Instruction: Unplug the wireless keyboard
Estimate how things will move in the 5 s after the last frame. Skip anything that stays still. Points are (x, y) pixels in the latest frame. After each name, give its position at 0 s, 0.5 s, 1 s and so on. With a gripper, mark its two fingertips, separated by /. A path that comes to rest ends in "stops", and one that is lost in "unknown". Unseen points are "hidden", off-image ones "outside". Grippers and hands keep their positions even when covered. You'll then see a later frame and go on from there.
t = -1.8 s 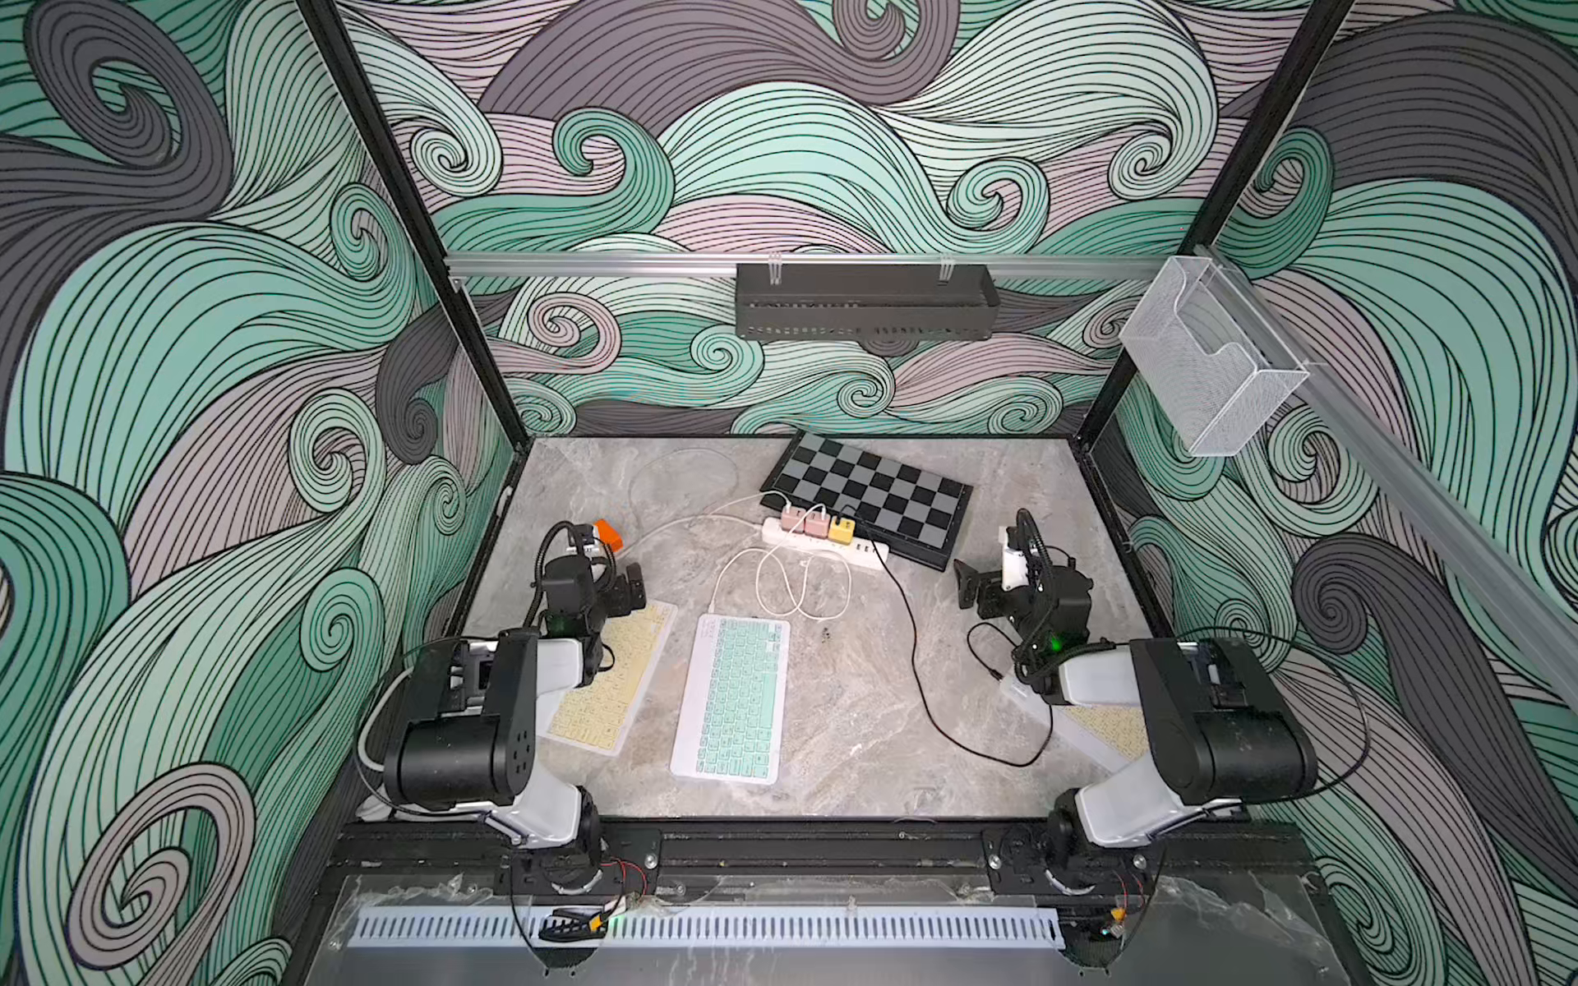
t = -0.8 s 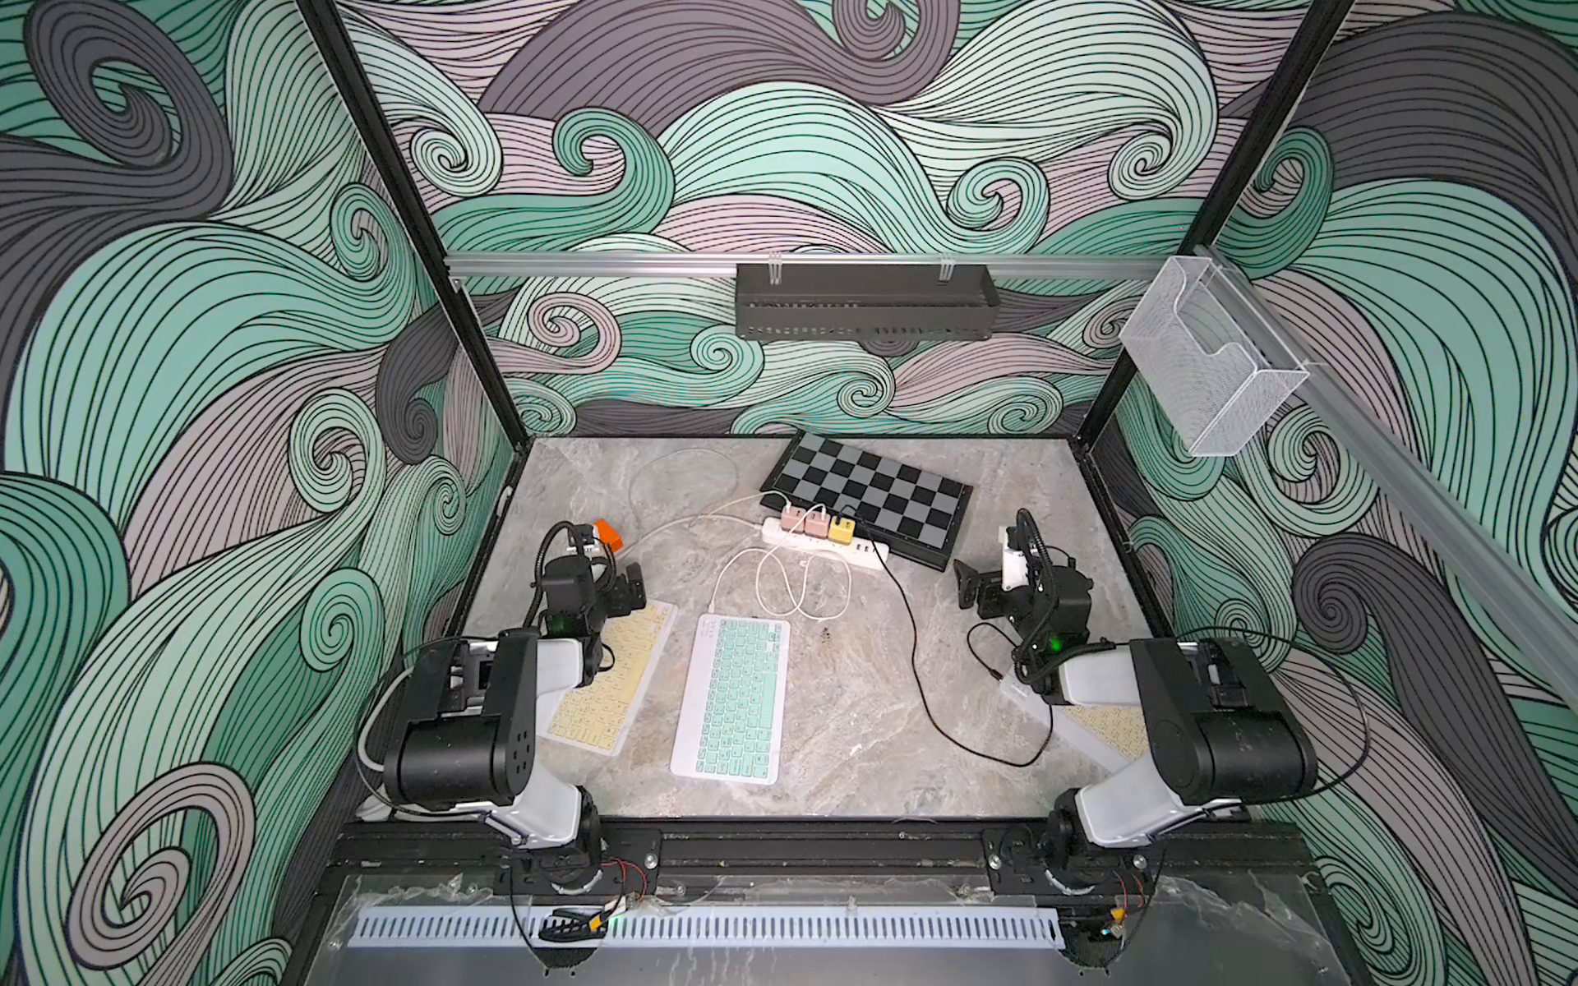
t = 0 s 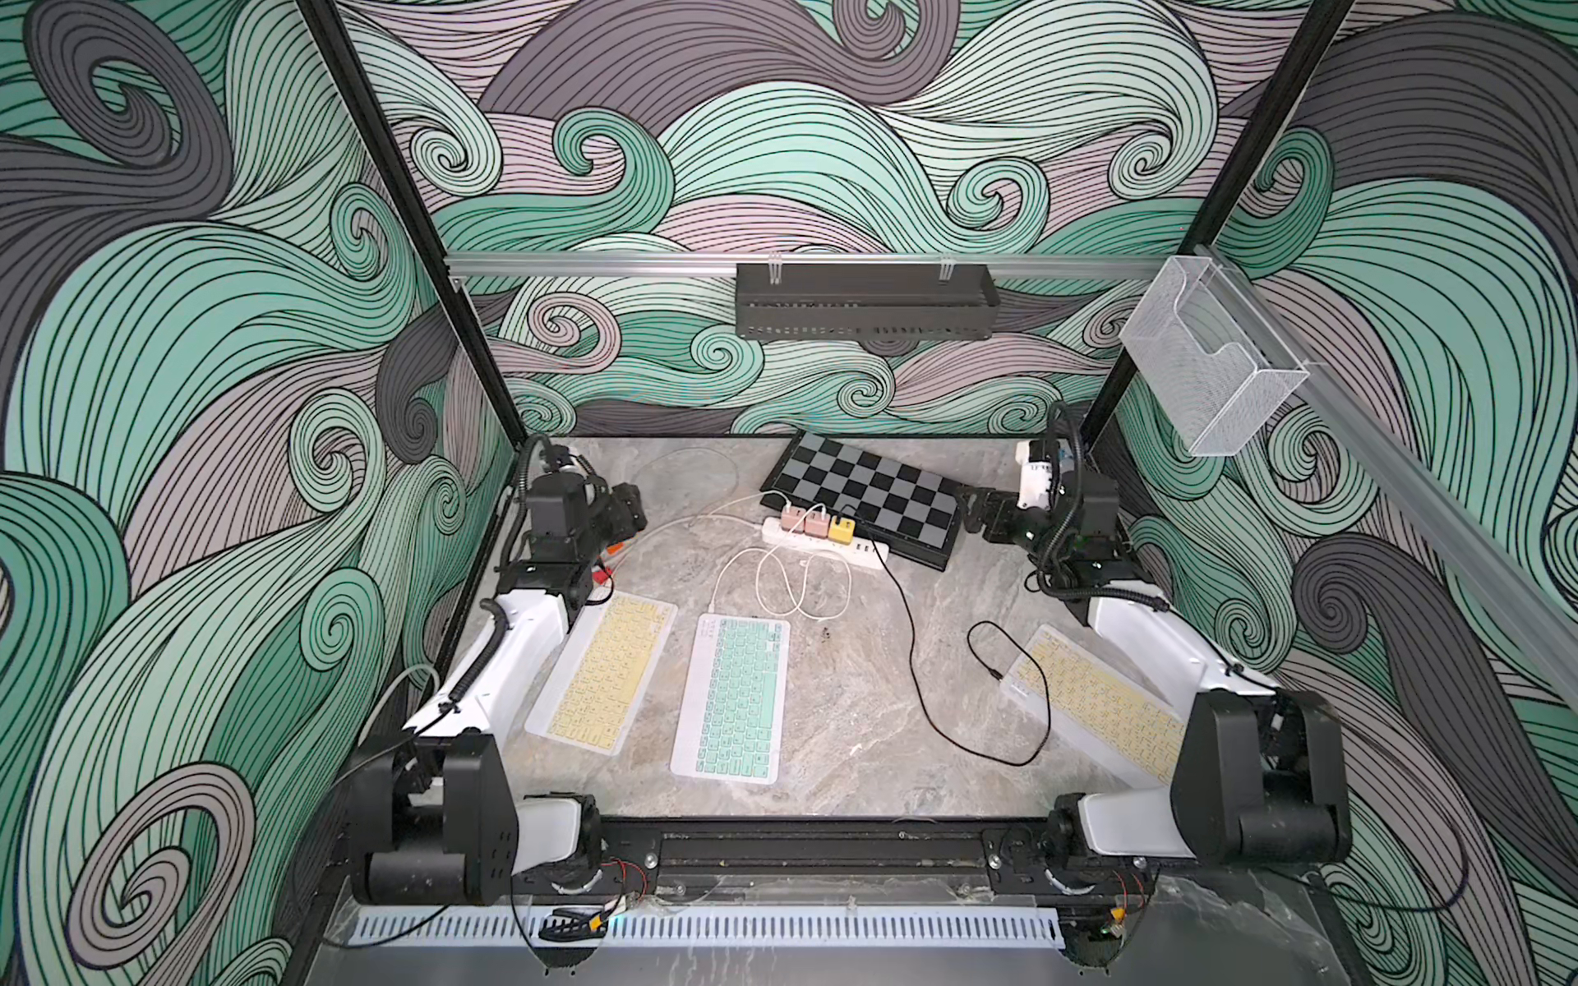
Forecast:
yellow charger plug: (841, 530) (841, 530) (840, 530) (833, 533) (829, 536) (828, 537) (828, 537) (829, 540) (830, 542) (823, 554) (815, 556)
white power strip: (821, 545) (821, 545) (821, 545) (818, 546) (816, 549) (814, 548) (814, 547) (814, 550) (814, 552) (805, 565) (796, 569)
pink charger plug: (816, 525) (816, 525) (816, 525) (811, 527) (807, 529) (806, 530) (806, 530) (806, 530) (806, 532) (800, 542) (791, 547)
robot's left gripper: (592, 508)/(635, 490) (688, 525)/(726, 515) (719, 507)/(756, 501) (727, 499)/(764, 497) (748, 495)/(785, 497) (750, 513)/(788, 519) (756, 511)/(792, 516) (761, 515)/(790, 520) stops
robot's right gripper: (955, 493)/(996, 498) (872, 554)/(891, 533) (850, 542)/(863, 522) (830, 544)/(839, 529) (823, 537)/(828, 527) (822, 540)/(826, 528) (820, 541)/(825, 529) (819, 541)/(824, 529) (818, 544)/(823, 532) (817, 542)/(823, 532) (805, 558)/(810, 545)

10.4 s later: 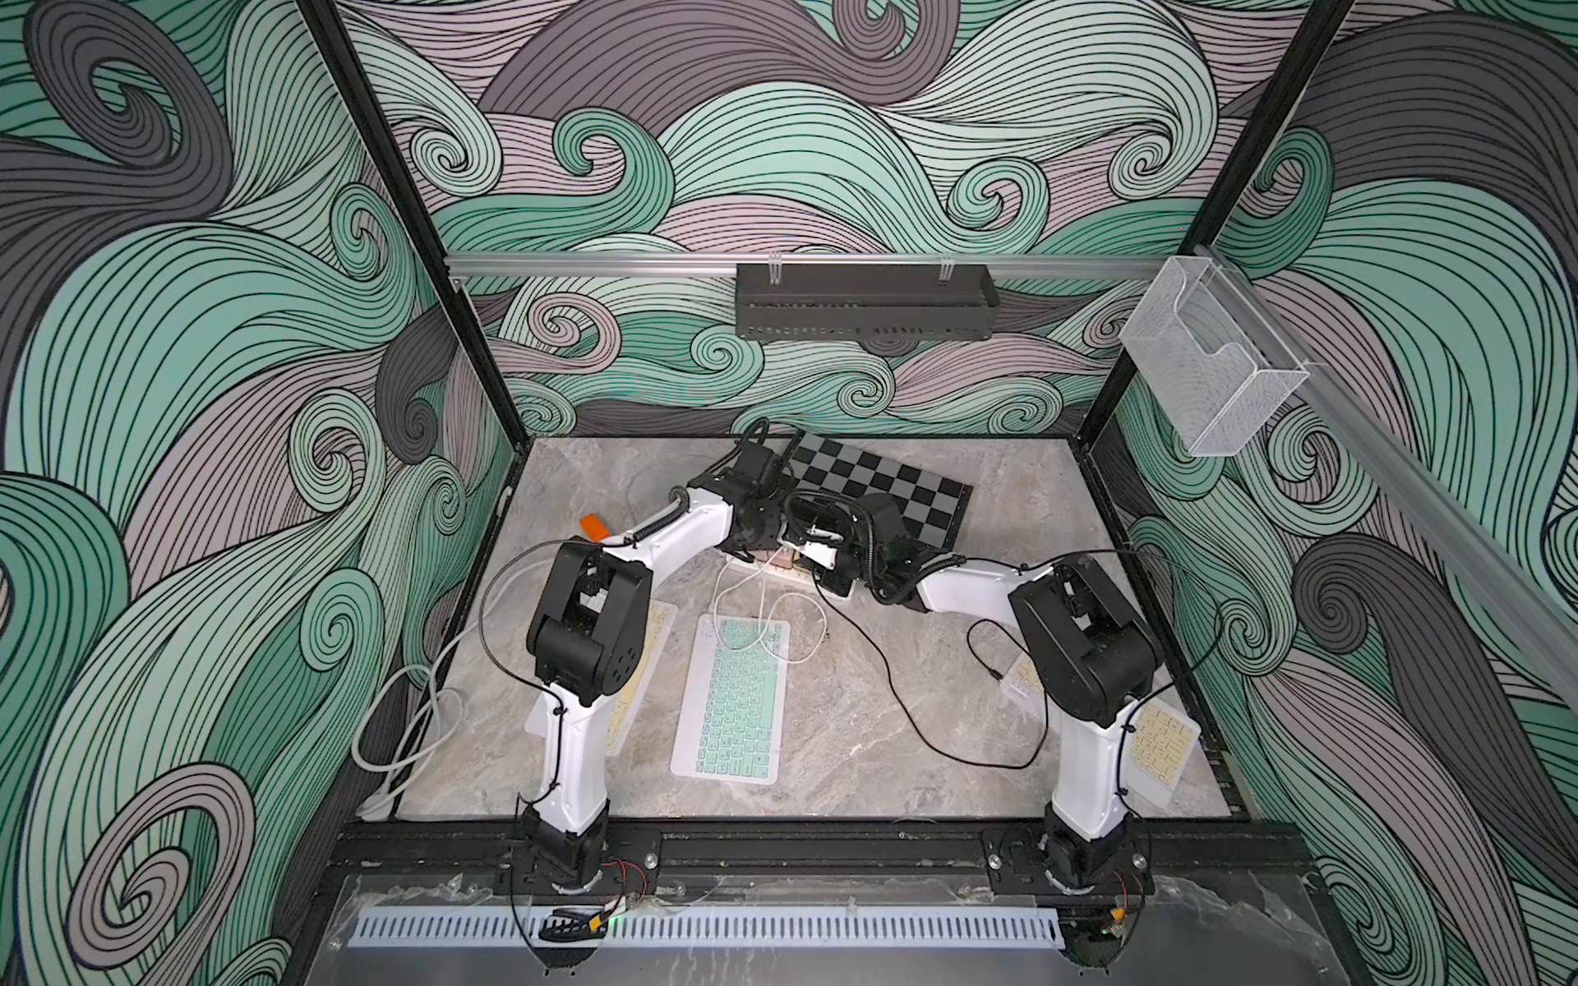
yellow charger plug: (804, 567) (806, 567) (809, 566) (810, 563) (828, 536) (848, 498) (848, 479) (842, 473) (843, 473) (843, 473) (832, 493)
black charging cable: (944, 688) (946, 688) (947, 688) (946, 687) (947, 676) (949, 657) (940, 640) (927, 629) stops
robot's left gripper: (744, 542)/(772, 542) (750, 539)/(774, 538) (751, 539)/(775, 538) (752, 538)/(776, 537) (753, 539)/(777, 537) (757, 540)/(790, 541) (783, 502)/(809, 502) (825, 492)/(839, 494) (836, 474)/(839, 475) stops
robot's right gripper: (798, 560)/(803, 546) (799, 558)/(805, 544) (801, 552)/(809, 542) (802, 550)/(807, 538) (822, 515)/(825, 510) (840, 485)/(844, 481) (856, 455)/(859, 453) stops

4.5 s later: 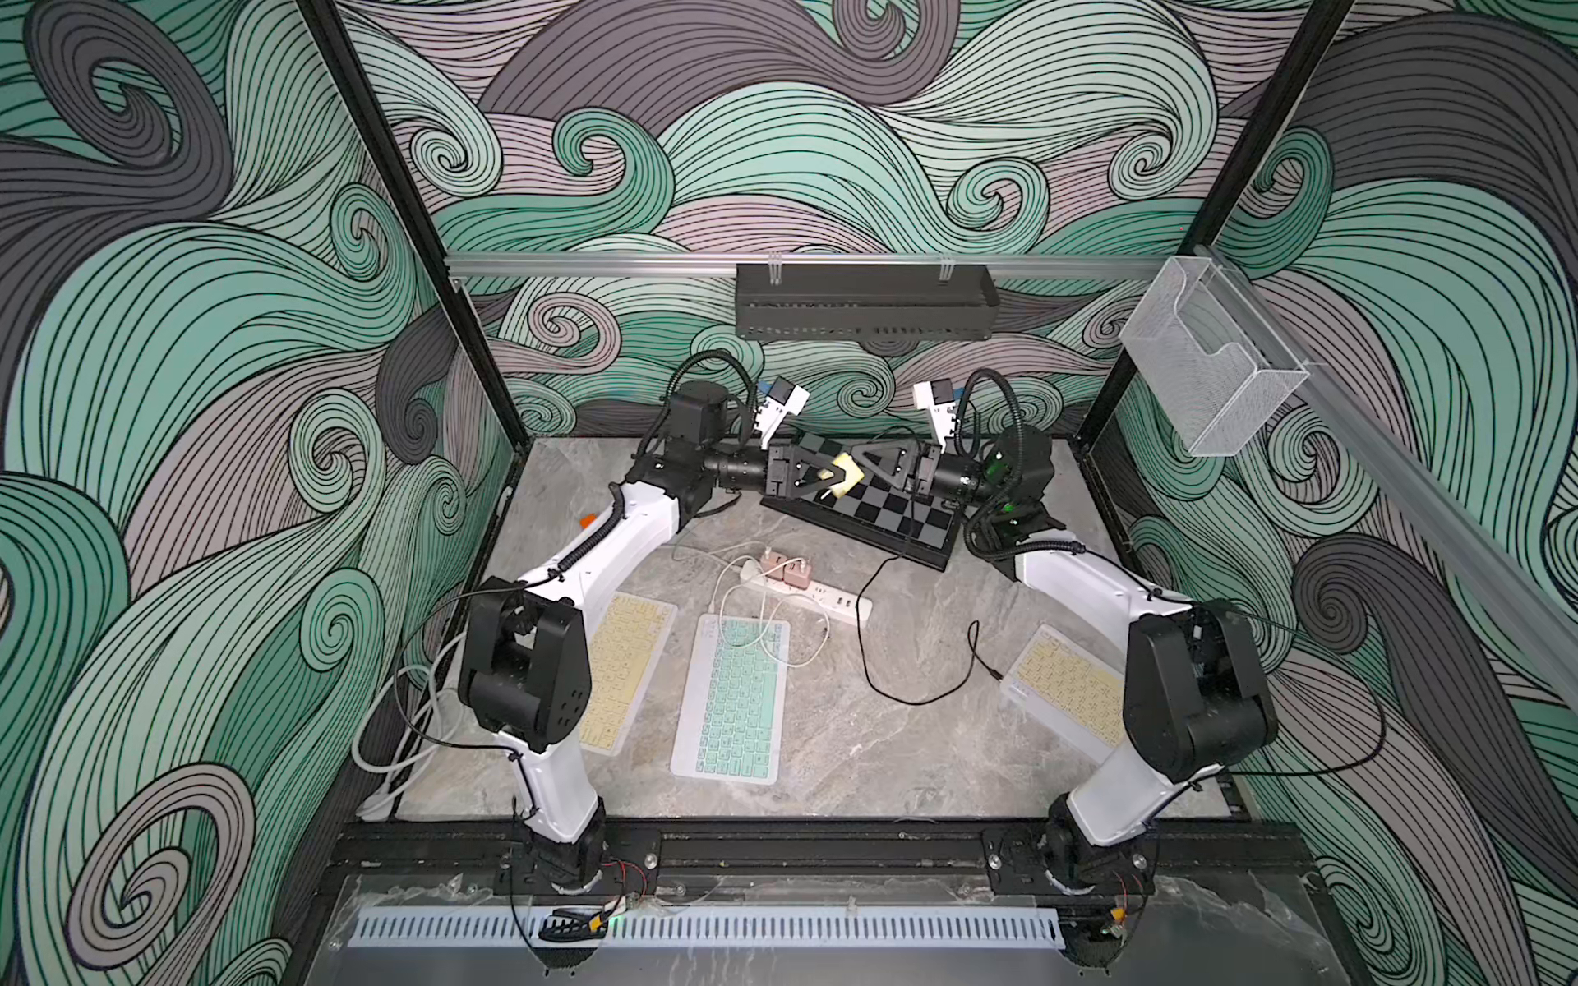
yellow charger plug: (843, 473) (832, 493) (821, 514) (775, 518) (743, 528) stops
black charging cable: (925, 619) (928, 619) (931, 619) (934, 631) (932, 639) (930, 645) stops
robot's left gripper: (836, 474)/(840, 474) (836, 484)/(841, 484) (814, 530)/(821, 528) (770, 503)/(782, 502) (731, 523)/(743, 521) (735, 529)/(746, 526) (723, 532)/(745, 527) (723, 486)/(744, 480) (857, 569)/(881, 575) (947, 638)/(979, 656) (962, 641)/(990, 652)
robot's right gripper: (851, 450)/(851, 451) (856, 458)/(856, 458) (913, 446)/(914, 447) (913, 503)/(918, 501) (885, 557)/(890, 555) (885, 594)/(897, 584) (892, 580)/(927, 549) (924, 549)/(960, 512) (963, 537)/(1022, 522) (1019, 550)/(1076, 577) (1011, 560)/(1063, 590)

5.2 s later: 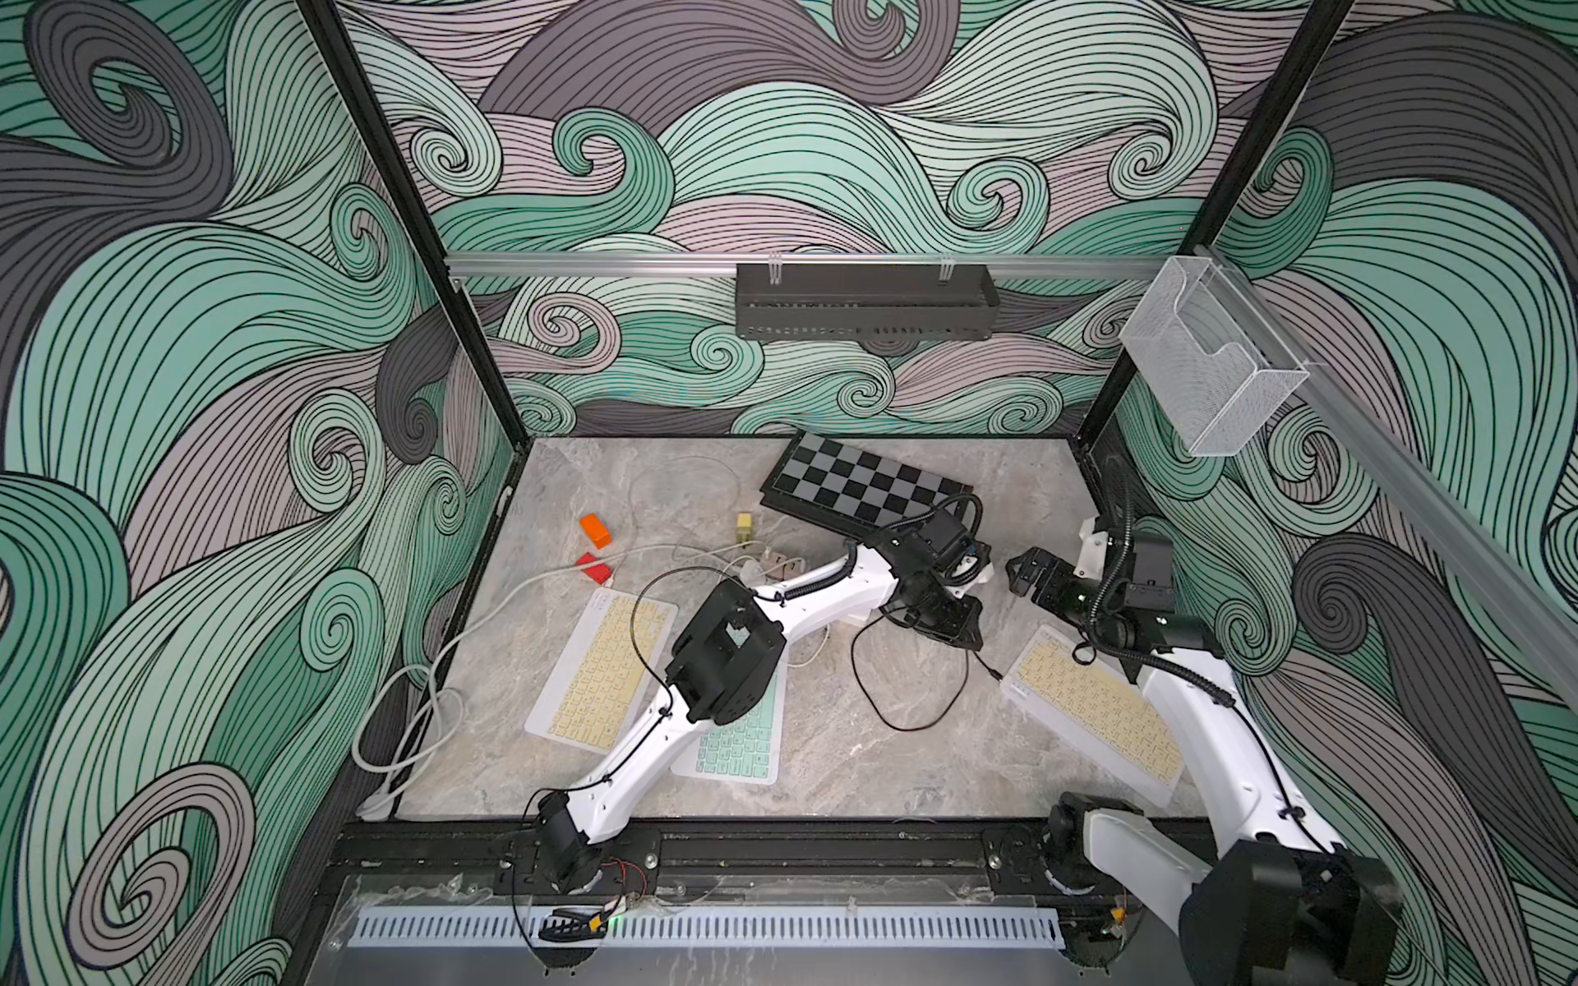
yellow wireless keyboard: (1100, 715) (1055, 680) (1000, 629) (1003, 621) (1000, 615) (960, 607) (929, 603) (932, 606) (934, 607) (932, 607) (934, 594)
black charging cable: (917, 651) (902, 631) (900, 615) (900, 605) (902, 598) (896, 583) (890, 572) (890, 572) (890, 574) (891, 575) (879, 582)
robot's left gripper: (971, 641)/(979, 644) (945, 582)/(946, 582) (936, 532)/(937, 532) (944, 529)/(945, 529) (951, 515)/(952, 515) (929, 491)/(931, 492) (912, 479)/(914, 480) (915, 481)/(917, 481) (918, 483)/(920, 483) (917, 484)/(920, 484) (859, 491)/(884, 493)
robot's right gripper: (1008, 565)/(1060, 594) (991, 573)/(1034, 606) (979, 586)/(1015, 623) (1002, 521)/(1029, 516) (985, 555)/(1011, 549) (982, 555)/(991, 549) (972, 553)/(975, 549) (966, 551)/(977, 545) (960, 555)/(967, 551) (955, 552)/(955, 552) (961, 540)/(961, 540)

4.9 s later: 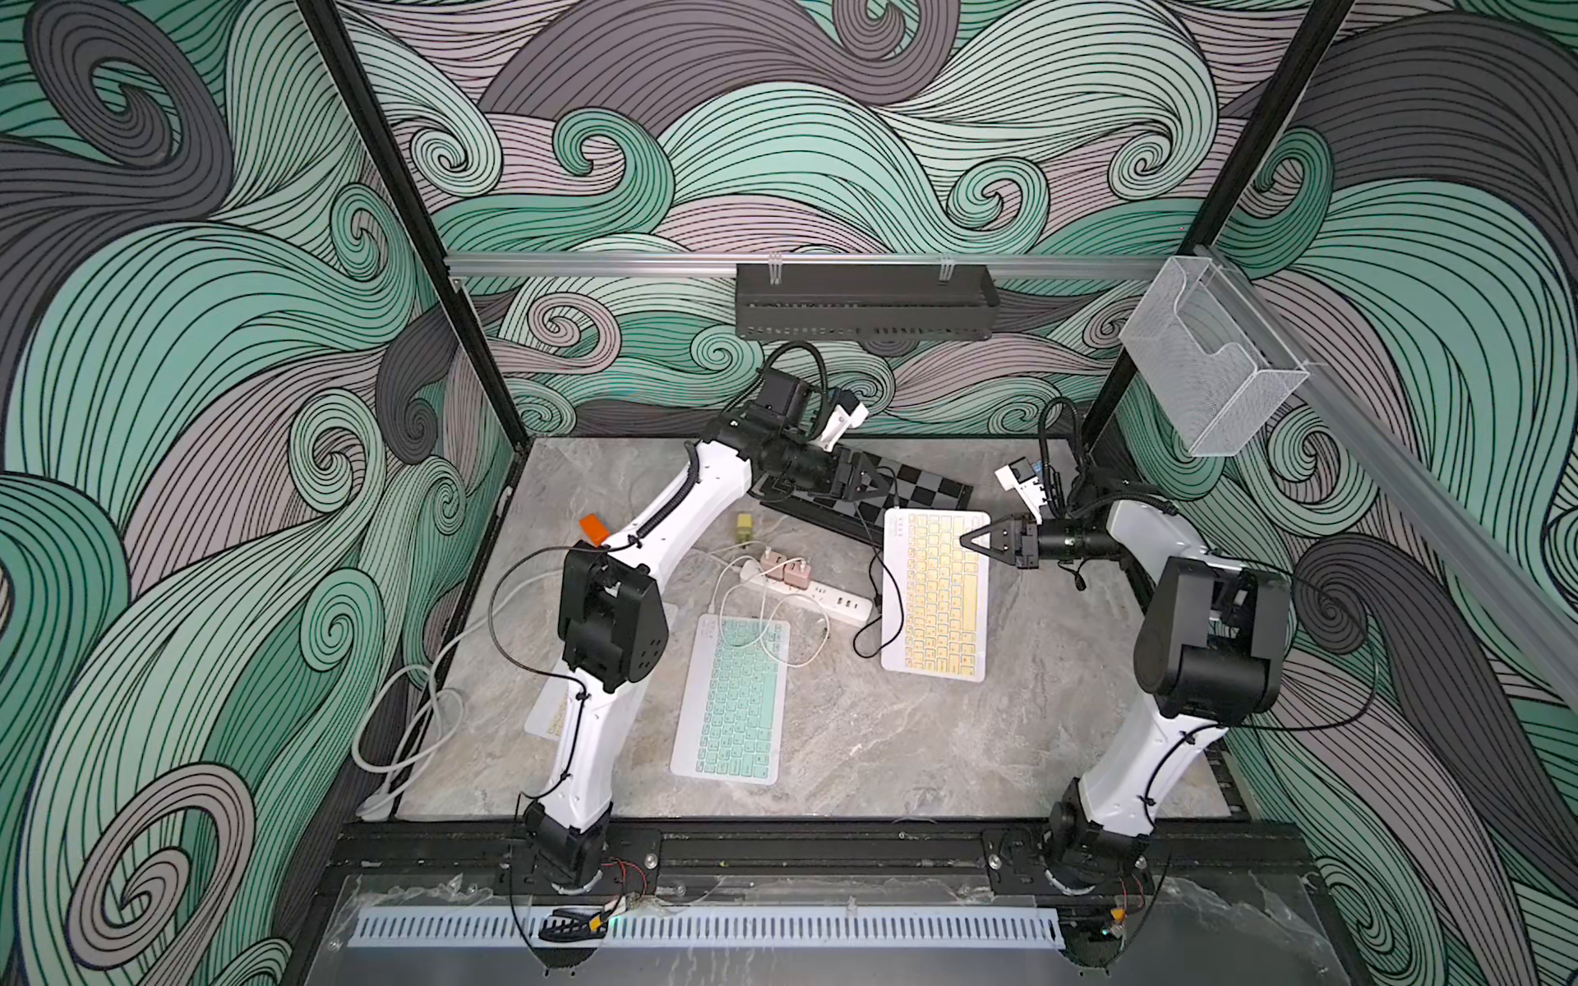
yellow wireless keyboard: (934, 594) (934, 592) (933, 590) (927, 589) (913, 581) (902, 583) (894, 593) (930, 621) (964, 645) stops
black charging cable: (878, 582) (885, 584) (893, 586) (895, 587) (882, 577) (874, 577) (873, 586) (896, 609) (923, 634) stops
robot's left gripper: (863, 488)/(888, 490) (885, 496)/(903, 499) (897, 494)/(907, 495) (903, 488)/(905, 488) (892, 482)/(894, 482) (899, 462)/(900, 462) (925, 456)/(927, 457) (902, 476)/(904, 476) (896, 490)/(908, 492) (871, 512)/(889, 513) (756, 507)/(777, 504)
robot's right gripper: (960, 541)/(961, 541) (961, 538)/(961, 538) (960, 537)/(960, 537) (958, 537)/(958, 537) (949, 544)/(949, 543) (943, 539)/(943, 538) (923, 558)/(923, 556) (980, 577)/(982, 577) (1013, 610)/(1021, 615) (1026, 570)/(1053, 576) (850, 553)/(870, 539)

